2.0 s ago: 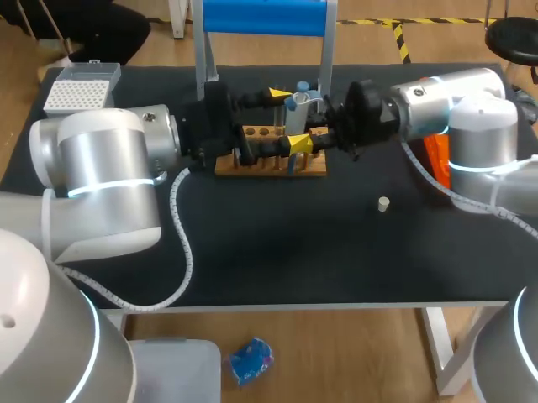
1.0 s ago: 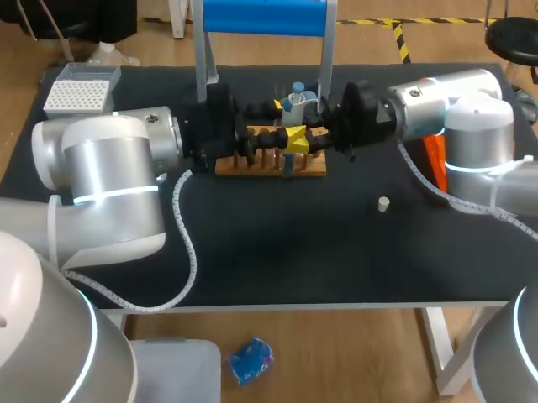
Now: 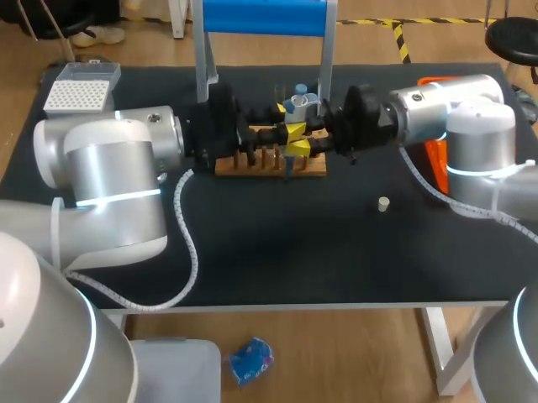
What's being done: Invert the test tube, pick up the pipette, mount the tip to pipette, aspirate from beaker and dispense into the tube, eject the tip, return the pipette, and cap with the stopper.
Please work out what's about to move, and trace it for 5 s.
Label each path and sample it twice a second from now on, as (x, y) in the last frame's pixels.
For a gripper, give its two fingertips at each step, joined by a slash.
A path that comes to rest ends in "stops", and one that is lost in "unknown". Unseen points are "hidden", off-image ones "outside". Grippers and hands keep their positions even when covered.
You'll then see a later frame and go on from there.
grey and blue pipette: (295, 123) (277, 104) (258, 86) (257, 83) (247, 71) (235, 49) (226, 30) (229, 25) (231, 20) (234, 15) (233, 13)
robot's left gripper: (301, 115)/(305, 125) (291, 104)/(296, 114) (263, 75)/(270, 83) (261, 71)/(269, 78) (248, 57)/(257, 64) (233, 31)/(244, 35) (224, 16)/(236, 19) (228, 13)/(239, 16) (225, 14)/(236, 16) stops
robot's right gripper: (283, 147)/(278, 137) (296, 157)/(284, 128) (336, 152)/(324, 117) (343, 150)/(332, 114) (349, 135)/(343, 104) (345, 108)/(349, 81) (328, 83)/(337, 59) (324, 81)/(333, 58) (307, 64)/(319, 43) (287, 46)/(302, 29) (271, 42)/(289, 26)

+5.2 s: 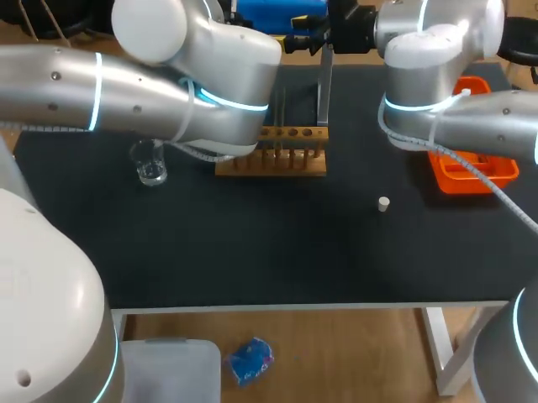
robot's left gripper: (224, 18)/(235, 20) (219, 14)/(230, 15) (218, 12)/(229, 13) (217, 13)/(228, 14) (218, 15)/(229, 15) (217, 10)/(228, 11) (217, 5)/(228, 6) (216, 4)/(227, 5) (217, 9)/(228, 10) (217, 13)/(228, 14) (218, 18)/(229, 18)

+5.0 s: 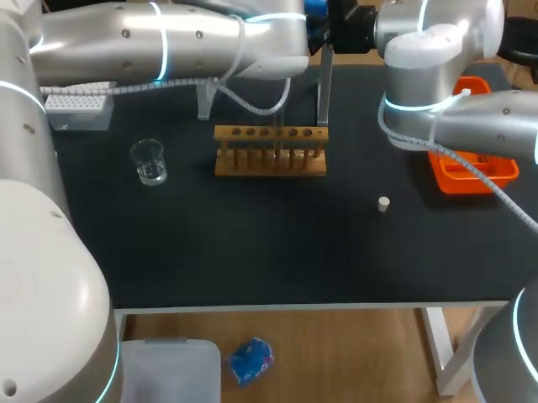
robot's left gripper: (218, 18)/(229, 18) (220, 20)/(230, 21) (216, 23)/(234, 24) (207, 23)/(245, 24) (208, 27)/(246, 29) (211, 32)/(246, 41) (223, 45)/(253, 60) (223, 45)/(251, 59) (227, 50)/(248, 73) (241, 63)/(256, 90) (262, 72)/(275, 101)
robot's right gripper: (270, 41)/(288, 24) (270, 41)/(288, 24) (270, 41)/(288, 24) (270, 41)/(288, 24) (270, 41)/(288, 24) (267, 43)/(284, 25) (283, 53)/(292, 28) (295, 53)/(302, 27) (313, 63)/(320, 39) (334, 85)/(340, 58) (363, 106)/(369, 75)

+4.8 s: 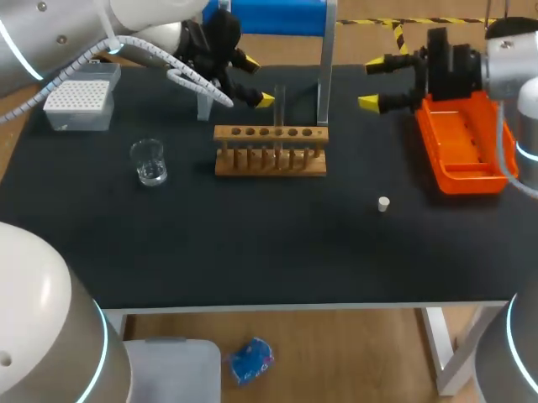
robot's right gripper: (356, 101)/(362, 71) (364, 106)/(369, 76) (365, 110)/(369, 79) (384, 130)/(387, 100) (392, 146)/(397, 115) (392, 146)/(397, 115) (395, 156)/(402, 125) (403, 198)/(416, 168) (395, 213)/(411, 187) (386, 212)/(400, 194) (379, 210)/(393, 193)

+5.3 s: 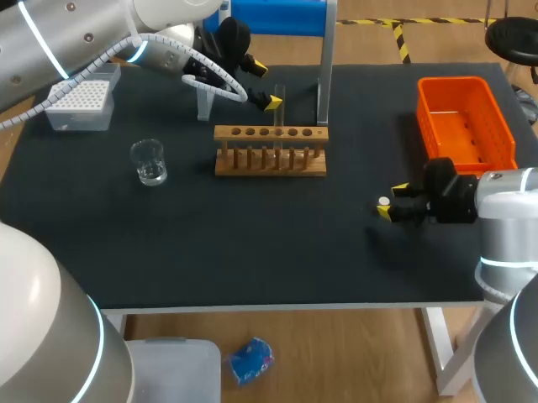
small white stopper: (383, 204) (383, 204) (383, 204) (381, 198) (379, 181) (377, 165) (357, 112) (319, 94) (317, 92) (302, 89) (289, 87)
robot's right gripper: (377, 210)/(389, 194) (374, 205)/(383, 194) (374, 204)/(381, 195) (377, 203)/(381, 198) (377, 199)/(380, 195) (372, 166)/(374, 161) (354, 111)/(355, 105) (314, 92)/(314, 87) (312, 91)/(312, 86) (297, 85)/(297, 80) (284, 84)/(283, 79)

